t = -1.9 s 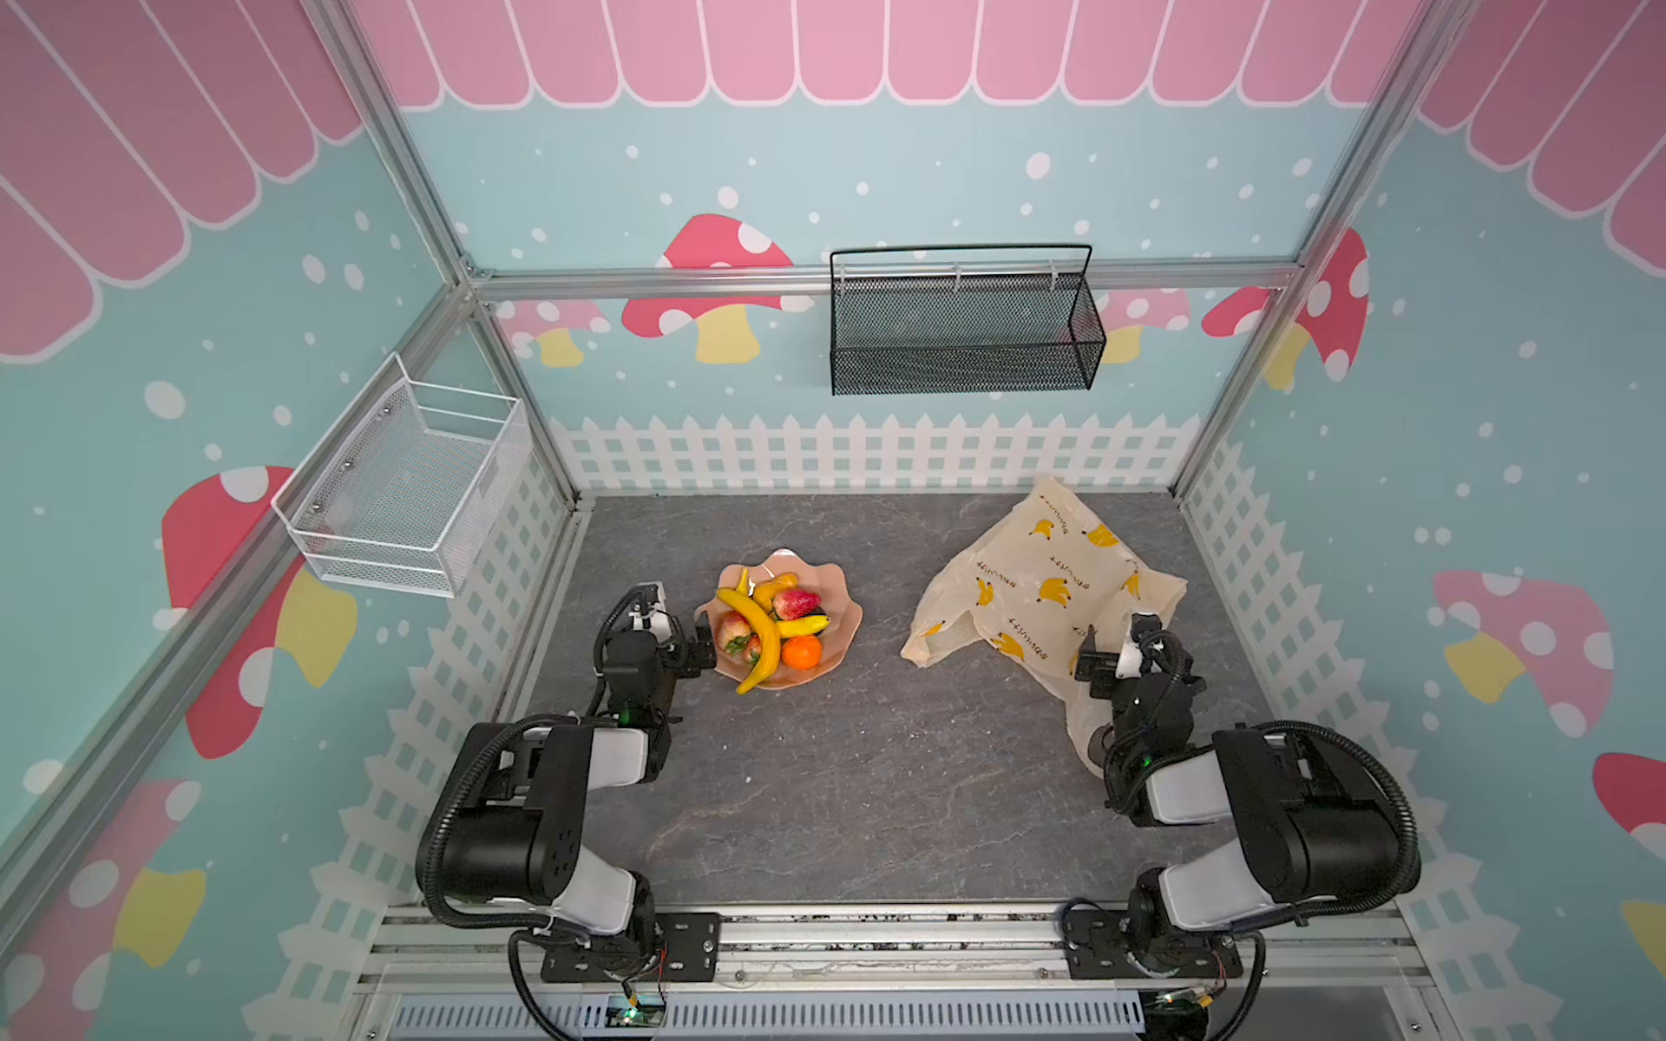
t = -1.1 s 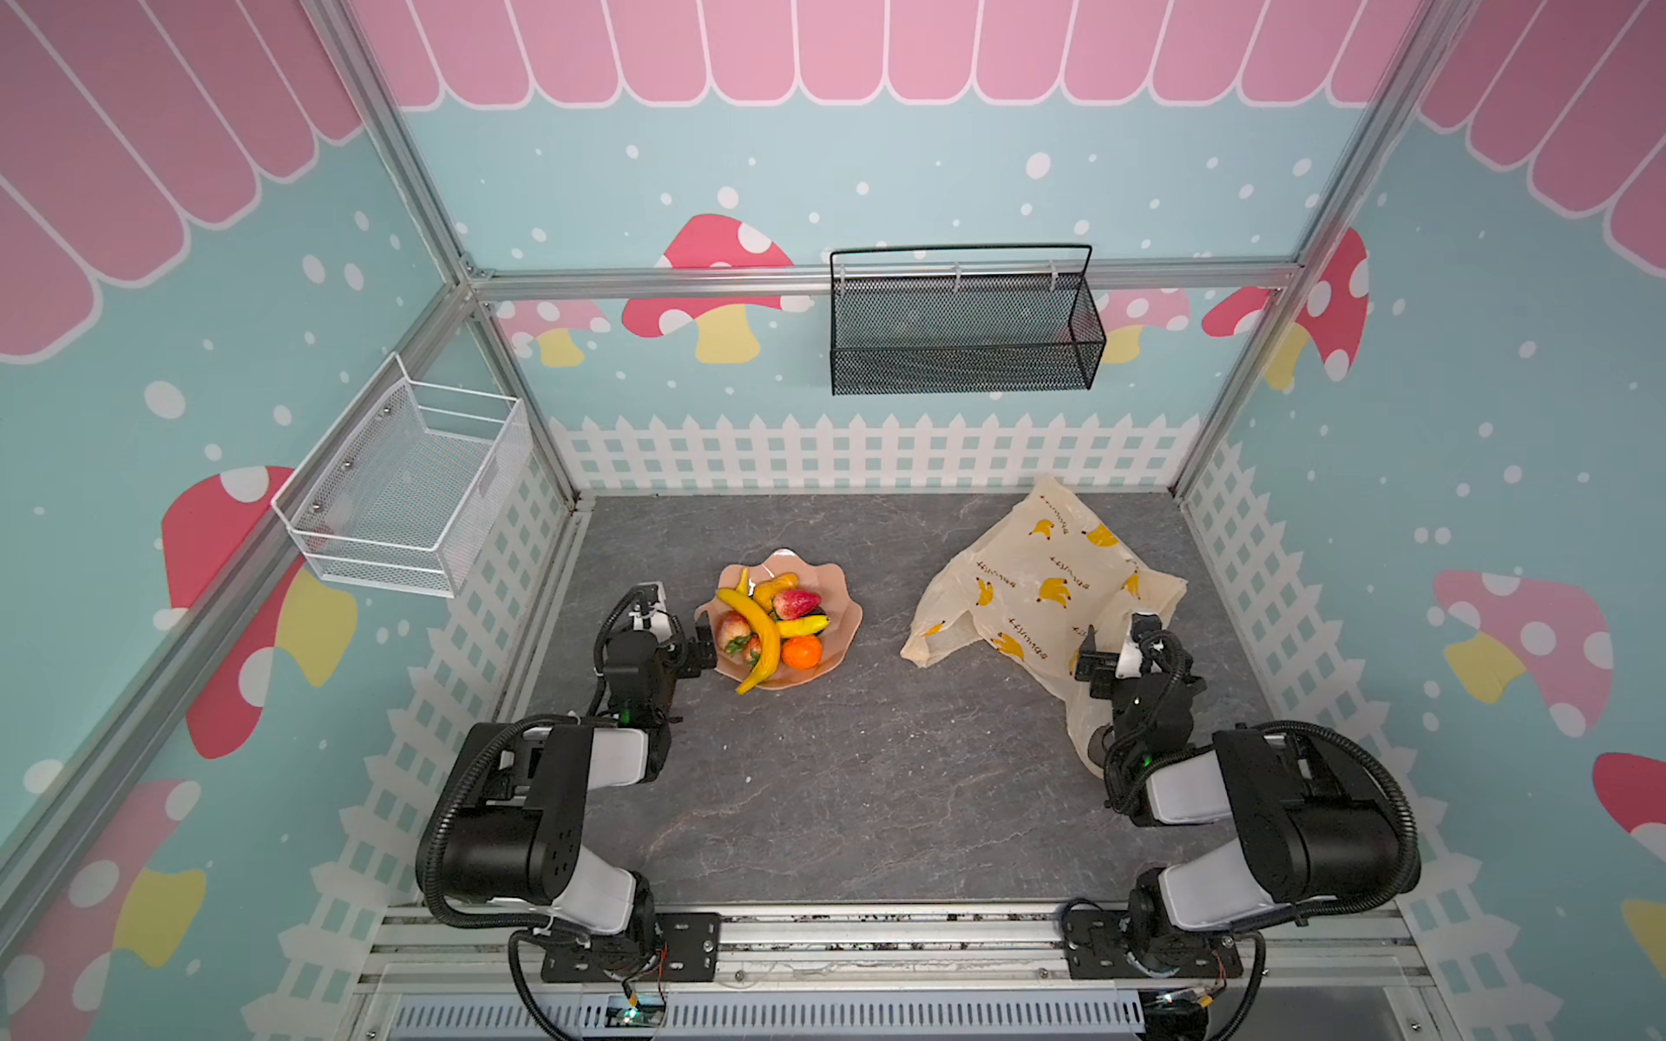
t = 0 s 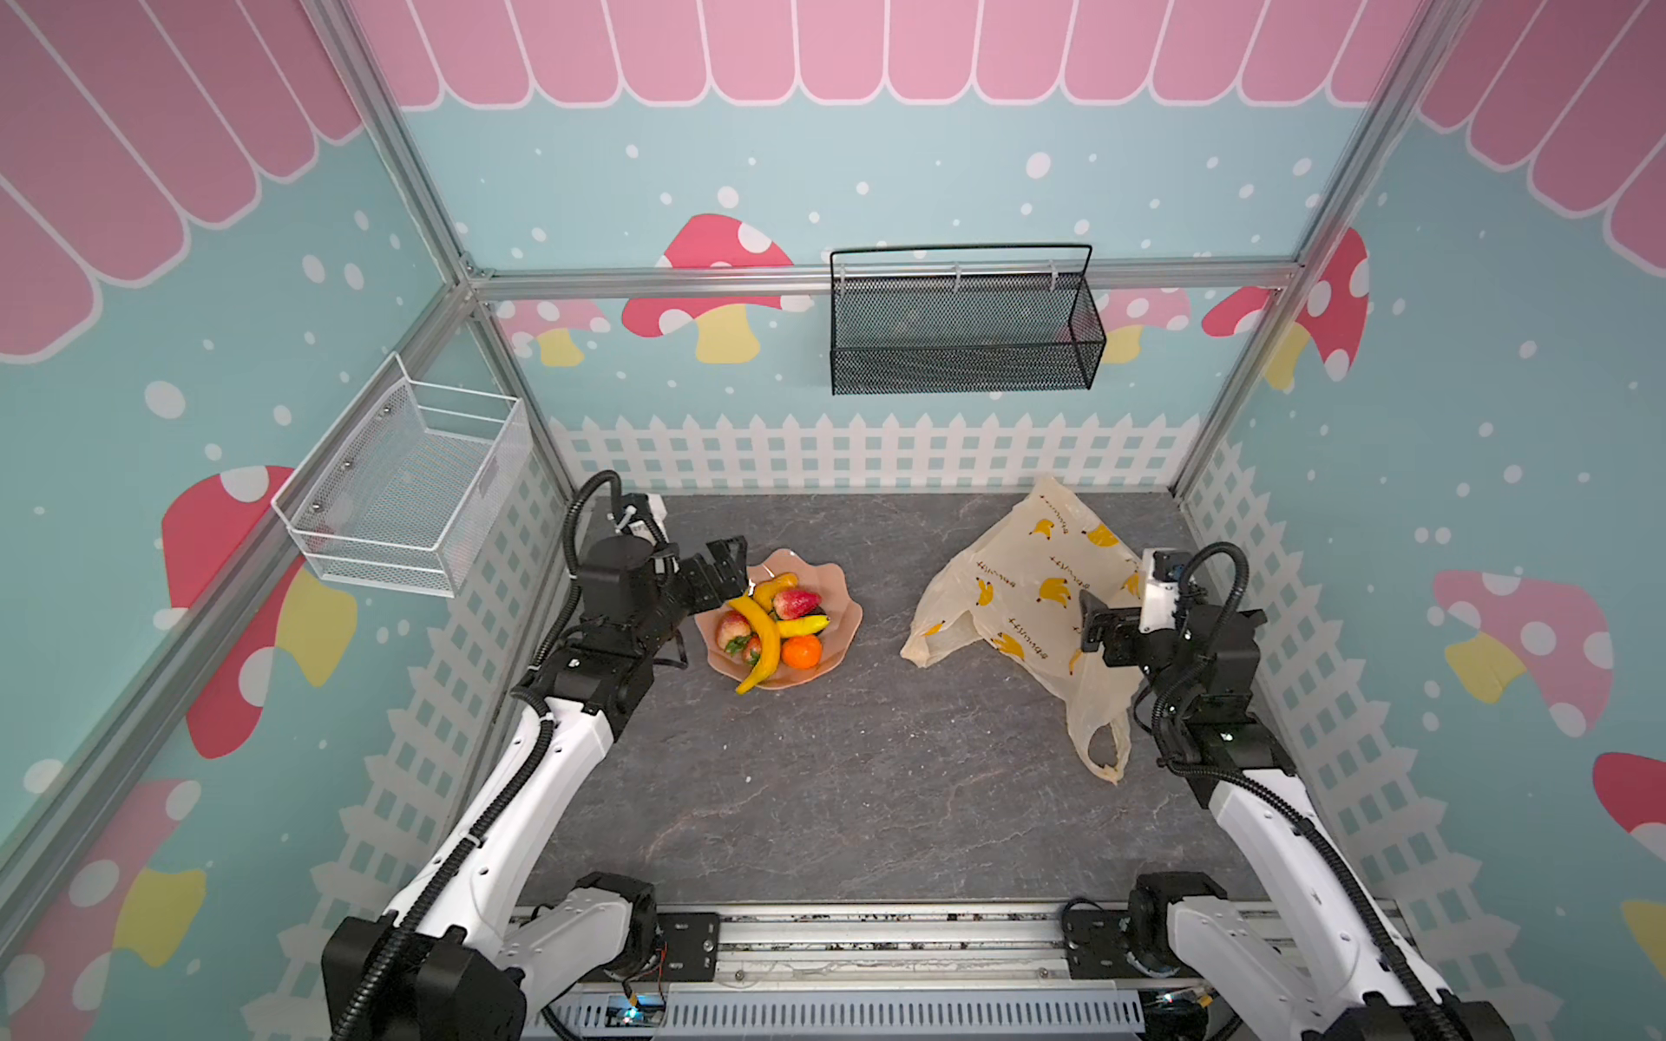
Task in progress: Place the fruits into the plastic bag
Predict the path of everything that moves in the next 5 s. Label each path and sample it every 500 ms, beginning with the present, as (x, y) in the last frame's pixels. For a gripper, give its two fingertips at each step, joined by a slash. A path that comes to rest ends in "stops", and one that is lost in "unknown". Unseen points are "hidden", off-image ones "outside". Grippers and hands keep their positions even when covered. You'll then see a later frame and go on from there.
cream plastic bag with banana prints: (1046, 599) (1046, 599) (1046, 599) (1056, 594) (1052, 576) (1013, 595) (1008, 598) (1005, 597) (986, 578) (976, 570) (953, 591)
robot's left gripper: (681, 559)/(742, 542) (803, 624)/(857, 607) (814, 632)/(866, 612) (815, 629)/(866, 611) (850, 641)/(899, 623) (863, 641)/(909, 621) (862, 640)/(908, 620) (862, 641)/(908, 621) (888, 659)/(928, 635) (892, 629)/(928, 600) (837, 621)/(877, 594)
robot's right gripper: (1081, 593)/(1150, 590) (978, 675)/(1027, 656) (1004, 678)/(1037, 659) (1031, 654)/(1034, 652) (1020, 595)/(1021, 595) (977, 618)/(977, 618) (955, 648)/(967, 645) (965, 646)/(965, 646) (961, 522)/(961, 521) (983, 546)/(983, 546) (968, 521)/(969, 521)

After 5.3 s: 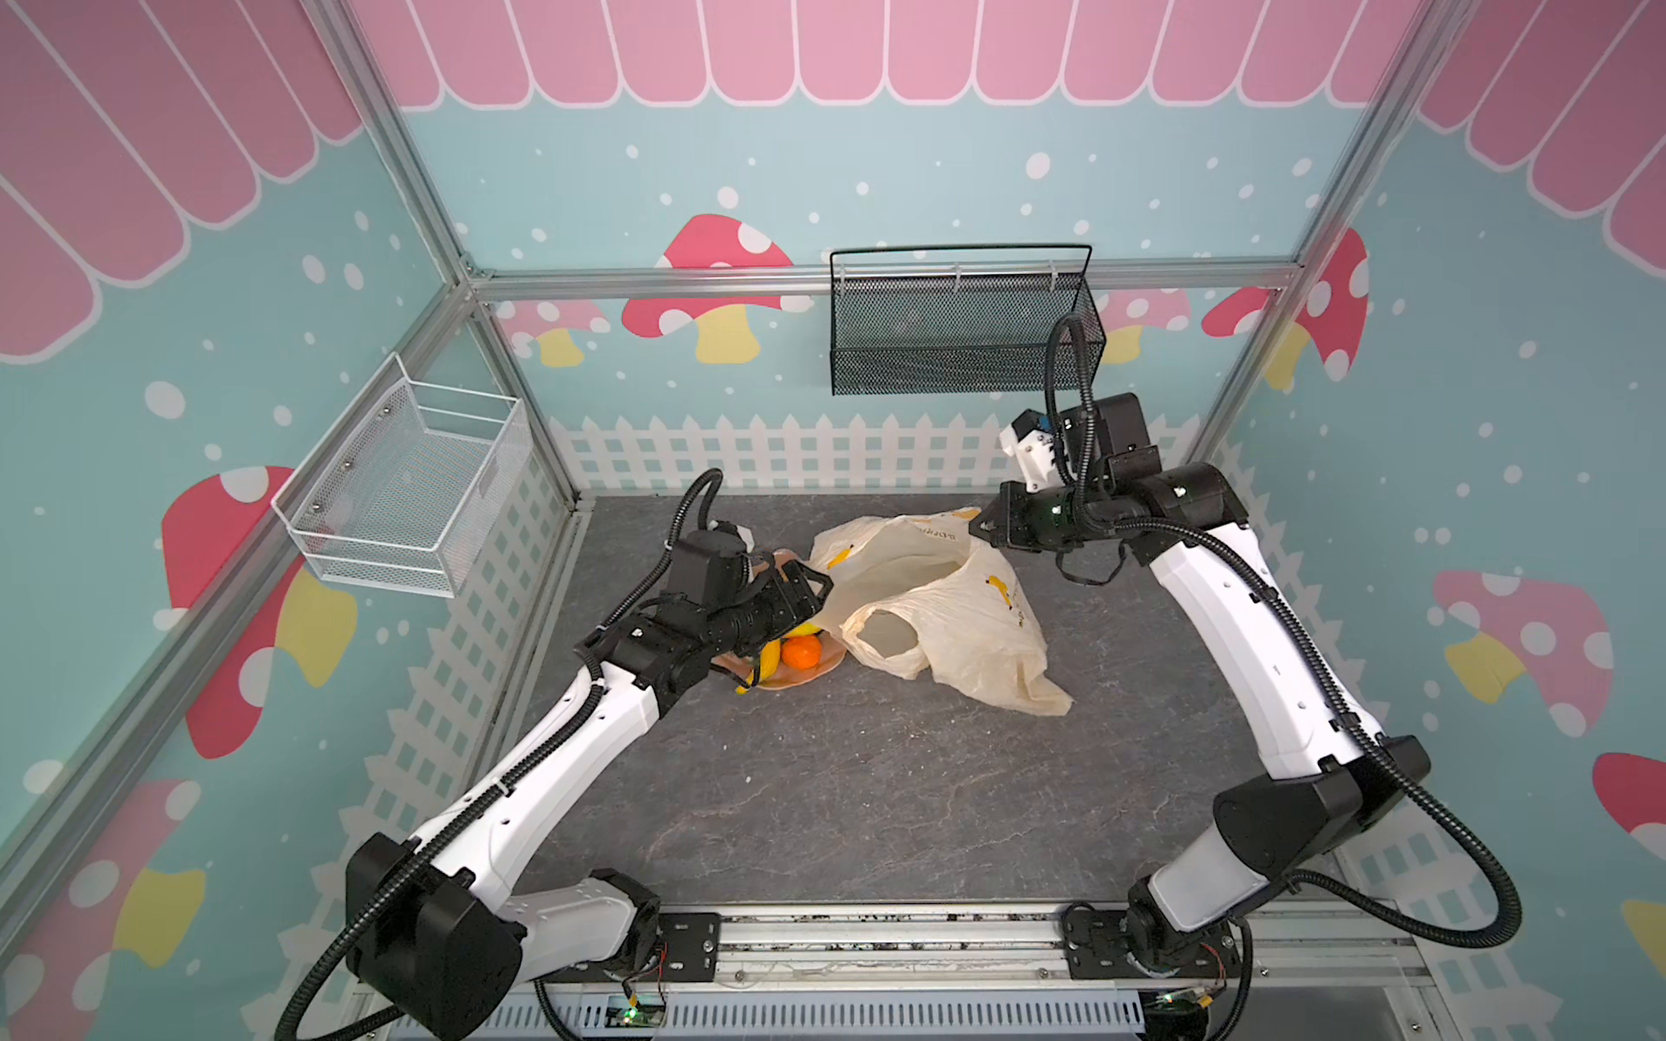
cream plastic bag with banana prints: (940, 604) (965, 611) (1003, 608) (991, 611) (997, 625) (1002, 638) (994, 625) (984, 609) (977, 589) stops
robot's left gripper: (787, 613)/(830, 584) (773, 595)/(824, 571) (773, 598)/(826, 581) (834, 599)/(893, 596) (822, 523)/(868, 515) (891, 576)/(945, 588) (858, 591)/(914, 609) (888, 597)/(889, 597) (907, 557)/(908, 557) (912, 566)/(913, 566) (911, 573)/(912, 573)
robot's right gripper: (972, 527)/(973, 527) (1005, 541)/(1005, 542) (1008, 521)/(1008, 522) (1000, 532)/(1000, 532) (1003, 546)/(1004, 546) (1003, 550)/(1004, 550) (1003, 550)/(1003, 550) (1006, 564)/(1006, 564) (1018, 584)/(1048, 596) (989, 630)/(1037, 634) (978, 685)/(1028, 677)

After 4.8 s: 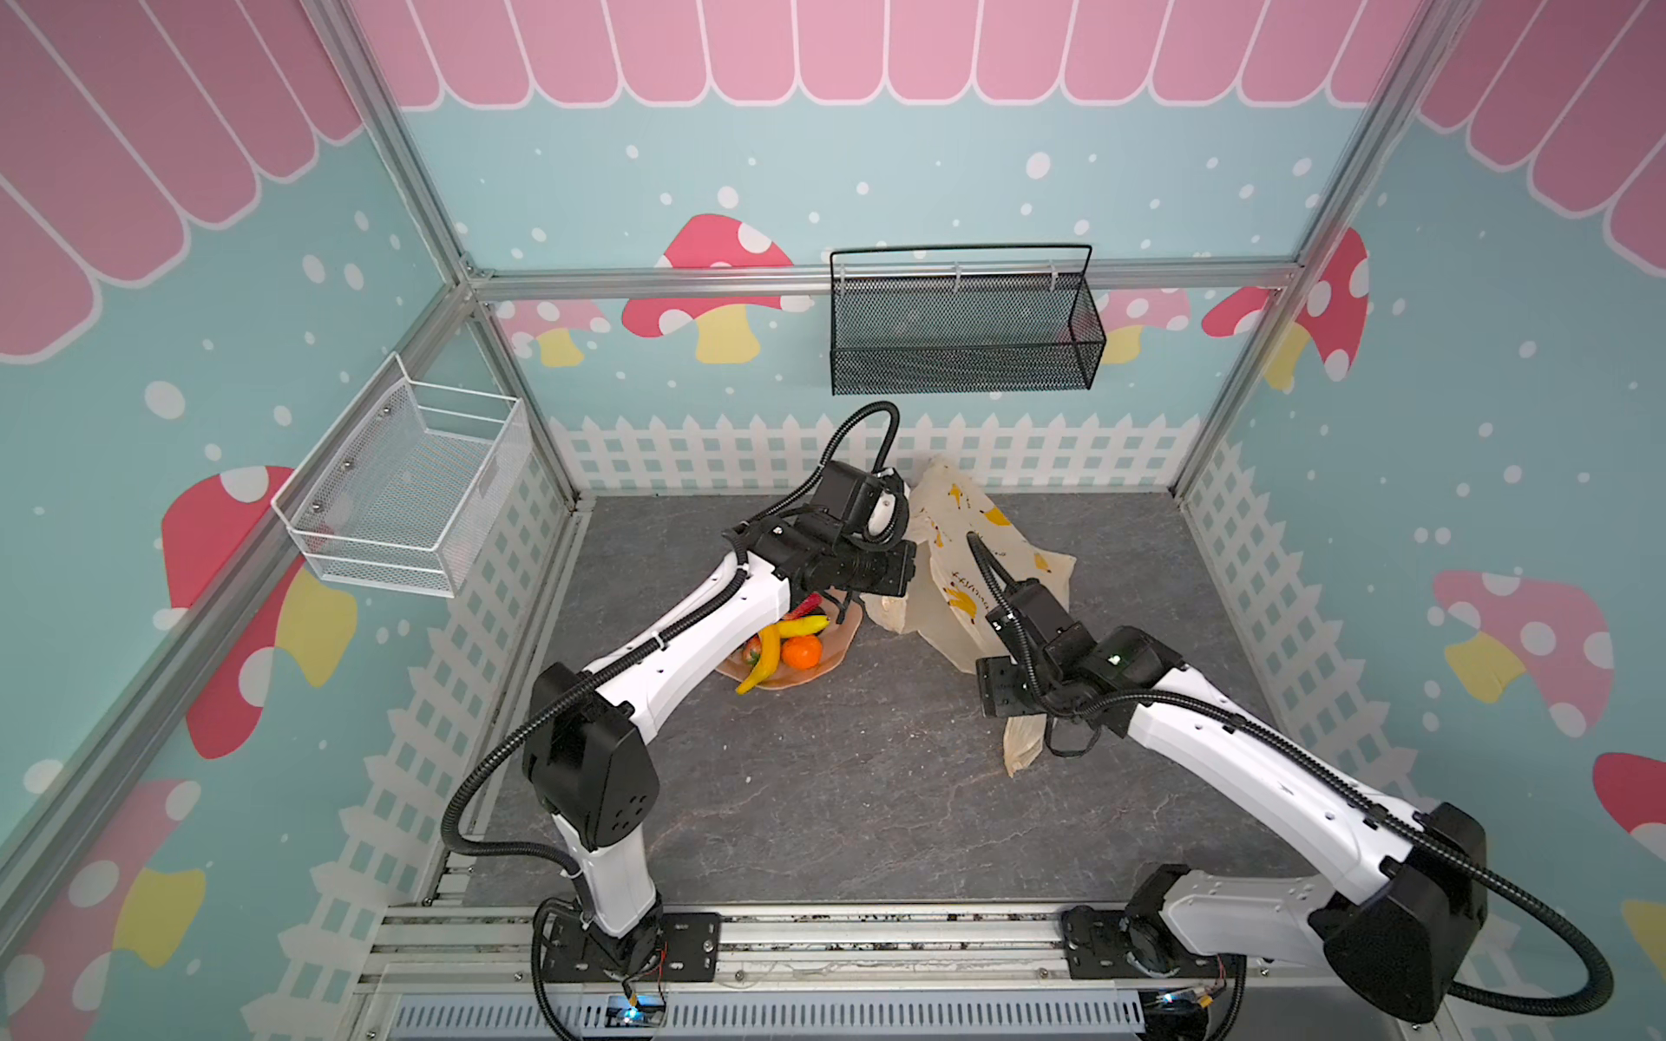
cream plastic bag with banana prints: (976, 586) (981, 588) (981, 591) (972, 586) (963, 596) (955, 599) (961, 612) stops
robot's left gripper: (912, 571)/(913, 571) (911, 574)/(912, 574) (911, 578)/(911, 578) (903, 553)/(904, 554) (891, 520)/(899, 522) (876, 509)/(916, 516) (868, 476)/(921, 466) (807, 476)/(866, 464) (736, 580)/(795, 573) (740, 643)/(785, 630) (749, 647)/(786, 639)
robot's right gripper: (981, 686)/(1032, 681) (985, 690)/(1034, 676) (1008, 661)/(1037, 653) (1018, 617)/(1018, 617) (987, 623)/(987, 623) (961, 607)/(962, 607) (977, 618)/(978, 618) (972, 609)/(973, 609) stops

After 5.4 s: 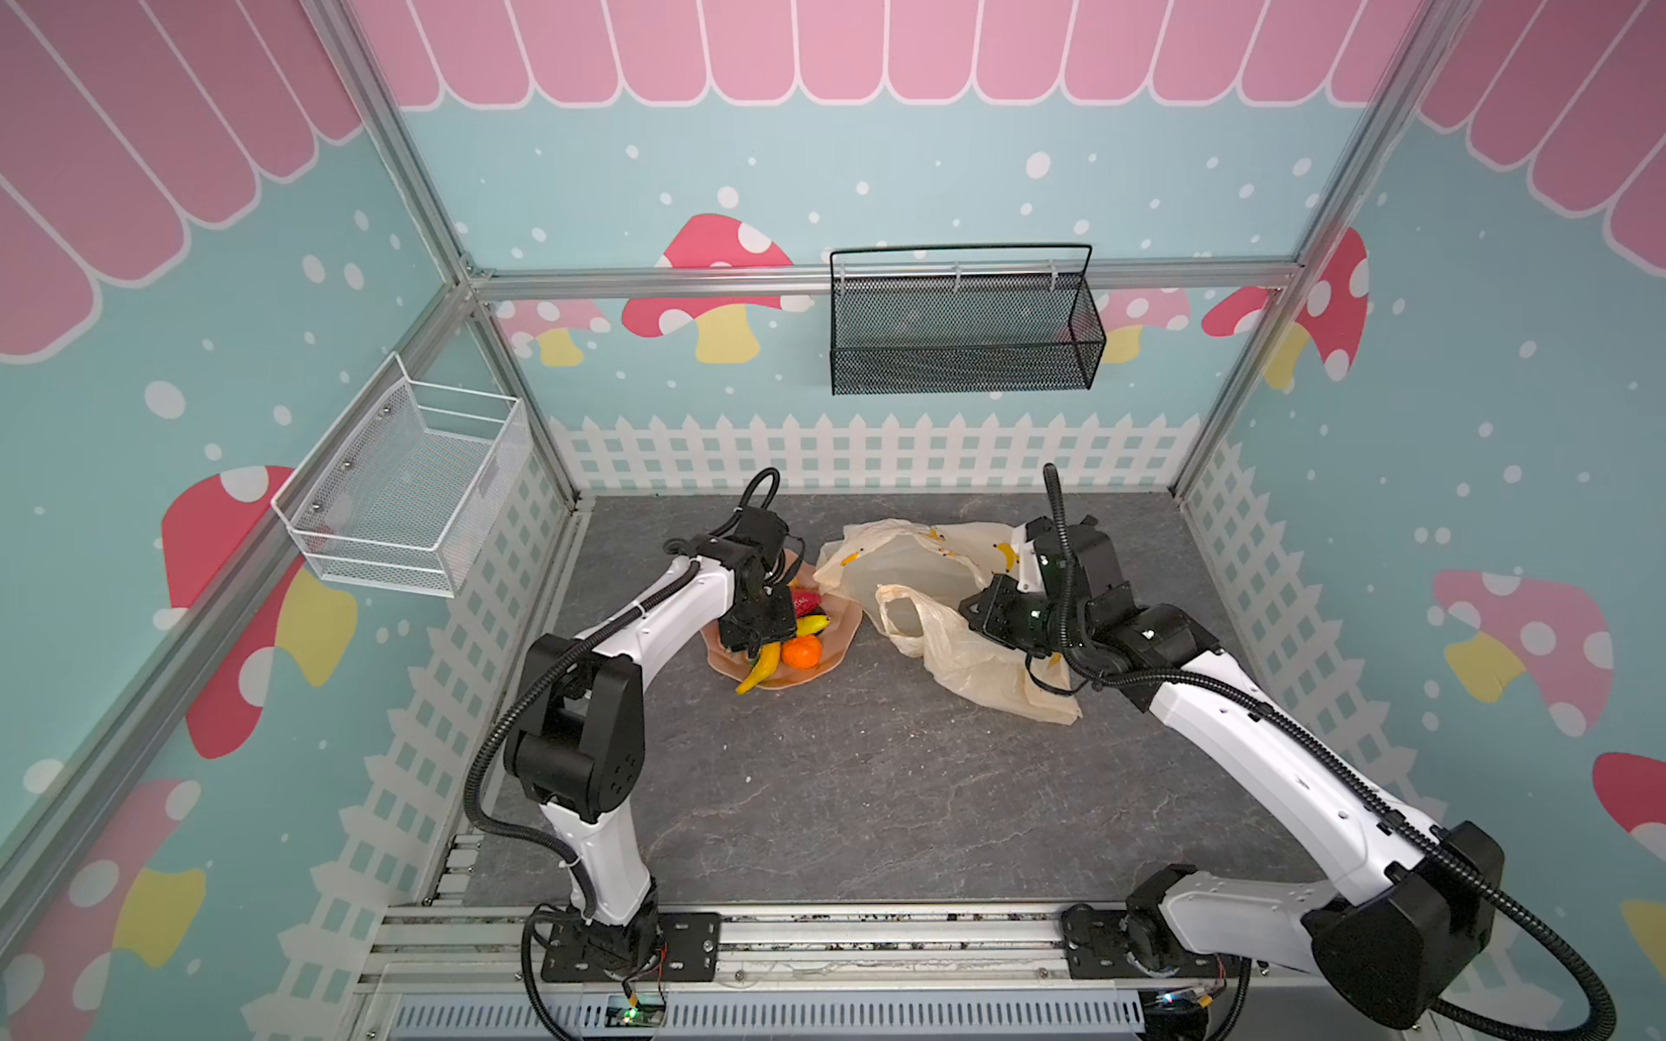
cream plastic bag with banana prints: (953, 614) (955, 616) (957, 618) (958, 619) (958, 619) (962, 622) (971, 627) (976, 640) (980, 652) (983, 664) (984, 675)
long yellow banana: (760, 638) (758, 626) (756, 614) (777, 581) (845, 570) (877, 592) (898, 599) (916, 596) hidden hidden hidden
robot's left gripper: (759, 643)/(787, 636) (764, 645)/(784, 640) (764, 640)/(776, 637) (789, 581)/(801, 582) (821, 602)/(828, 612) (838, 629)/(841, 641) (861, 628)/(863, 639) (891, 614)/(893, 623) (914, 614)/(918, 621) (943, 616)/(949, 619) (931, 615)/(938, 617)
robot's right gripper: (961, 607)/(961, 607) (961, 609)/(961, 610) (965, 608)/(965, 609) (966, 610)/(967, 610) (967, 611)/(967, 612) (967, 613)/(967, 614) (969, 616)/(969, 617) (967, 626)/(968, 626) (956, 630)/(956, 630) (946, 635)/(946, 635) (938, 645)/(938, 645)

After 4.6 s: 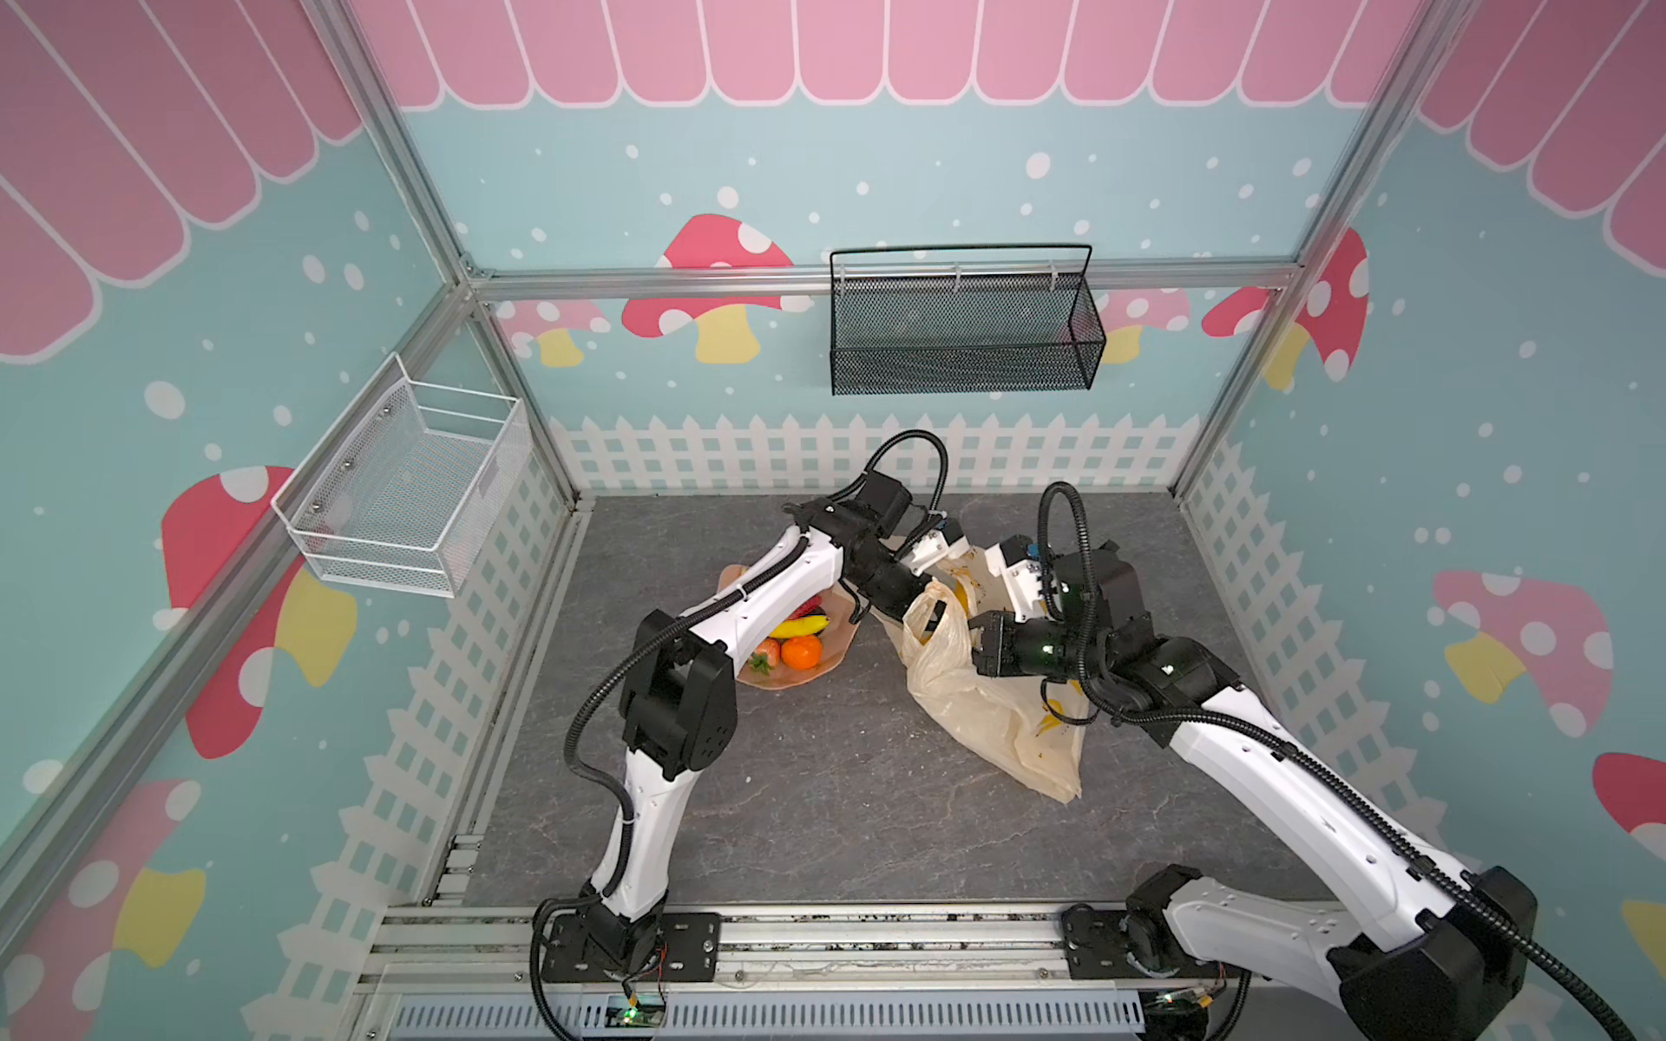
cream plastic bag with banana prints: (984, 666) (984, 677) (984, 682) (984, 687) (982, 696) (980, 705) (977, 706) stops
robot's left gripper: (947, 626)/(954, 629) (931, 611)/(938, 612) (936, 580)/(944, 580) (964, 634)/(972, 630) (967, 648)/(974, 643) (965, 681)/(976, 674) (945, 700)/(983, 677) (899, 611)/(936, 590) (830, 531)/(865, 507) (751, 593)/(795, 575) (758, 617)/(803, 614)

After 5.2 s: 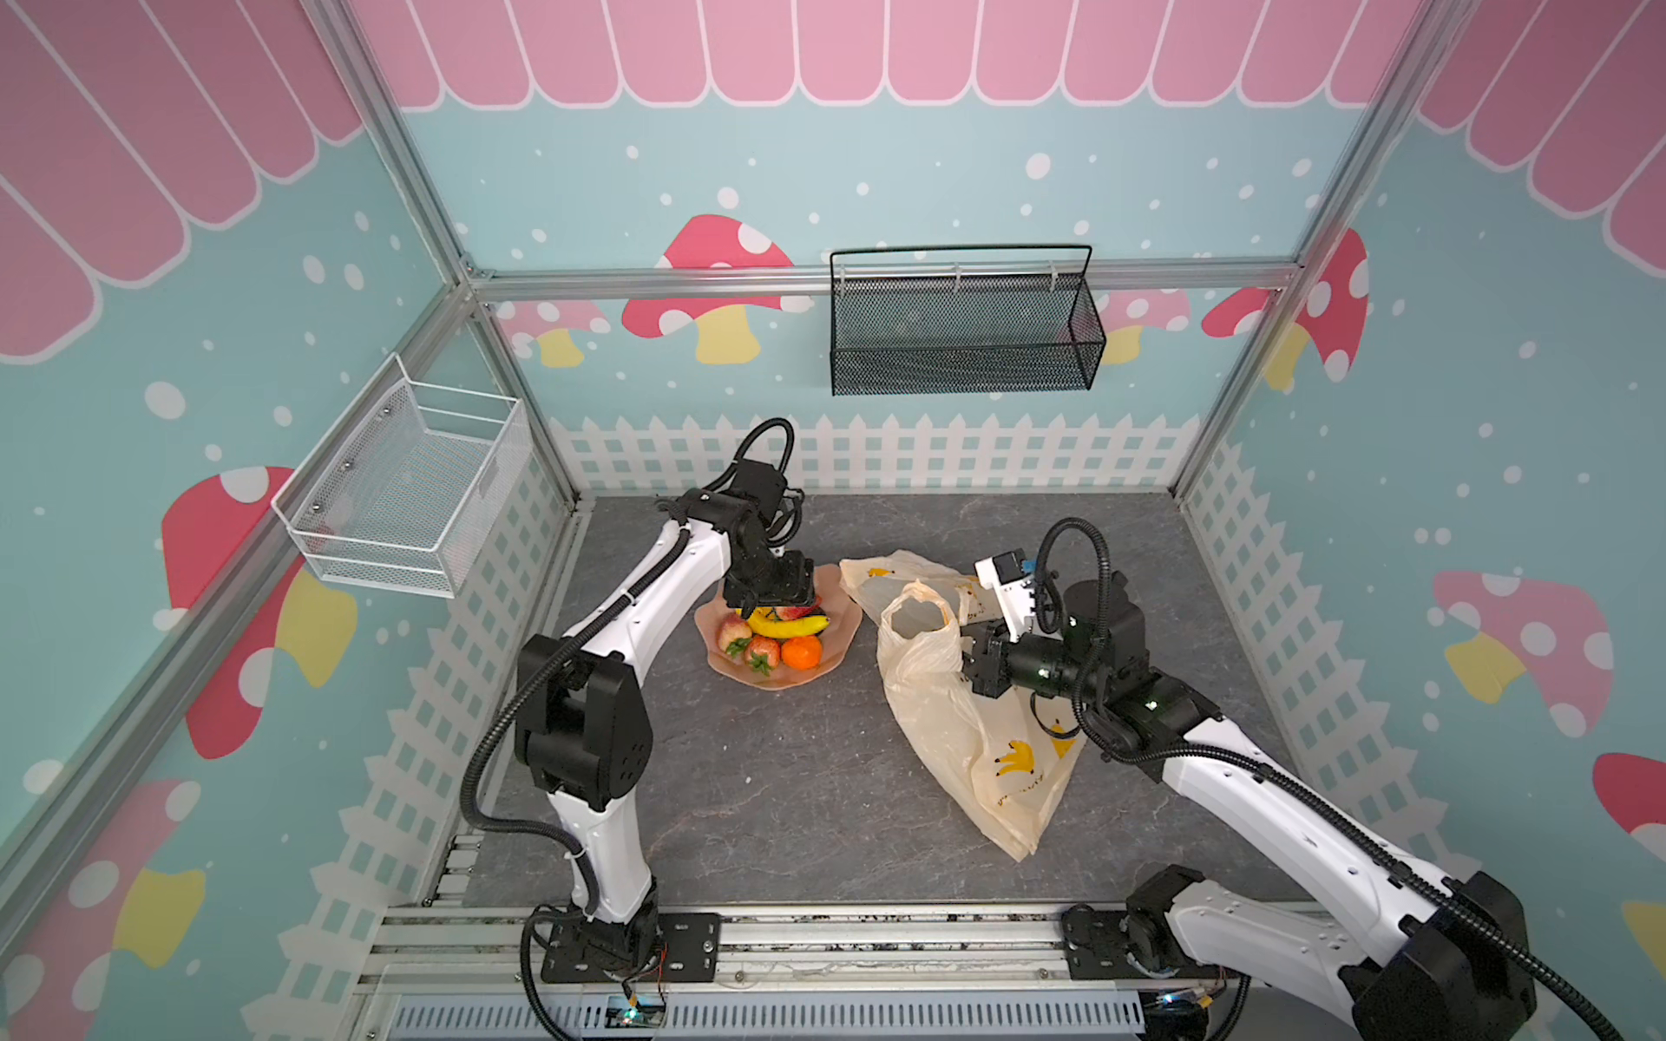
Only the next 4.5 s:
red dragon fruit: (797, 604) (797, 604) (797, 604) (797, 604) (795, 602) (791, 572) (797, 535) (838, 555) (881, 591) (905, 609)
robot's left gripper: (766, 601)/(812, 600) (783, 577)/(828, 588) (774, 589)/(817, 605) (775, 592)/(813, 607) (773, 598)/(808, 611) (774, 592)/(803, 601) (772, 528)/(804, 534) (825, 556)/(852, 568) (855, 596)/(878, 610) (891, 603)/(912, 611)

